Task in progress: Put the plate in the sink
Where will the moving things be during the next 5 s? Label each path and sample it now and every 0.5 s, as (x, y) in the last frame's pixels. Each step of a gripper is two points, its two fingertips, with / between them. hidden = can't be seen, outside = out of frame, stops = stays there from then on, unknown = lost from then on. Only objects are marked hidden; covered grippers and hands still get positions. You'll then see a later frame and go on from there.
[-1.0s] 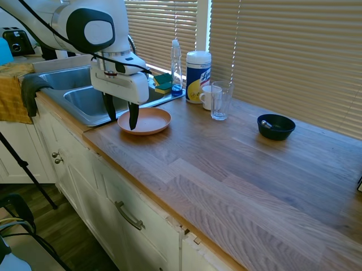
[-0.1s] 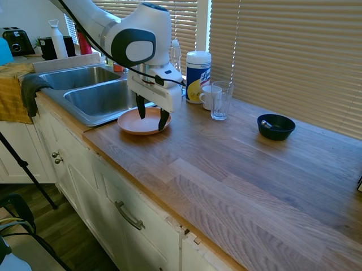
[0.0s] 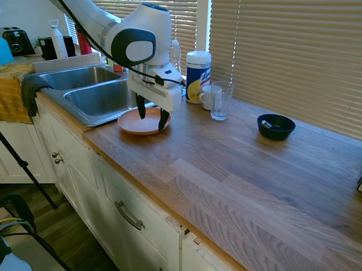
orange plate: (144, 121) (144, 121) (143, 120) (140, 119) (138, 117) (134, 114) (122, 100) (110, 87) (102, 87) (102, 103) (109, 112)
gripper: (162, 128)/(146, 118) (166, 132)/(151, 119) (163, 131)/(150, 120) (160, 130)/(153, 124) (158, 127)/(157, 126) (154, 122)/(154, 122) (138, 96)/(138, 96) (128, 82)/(128, 82) (117, 87)/(117, 87) (116, 104)/(116, 104) (119, 106)/(119, 106)

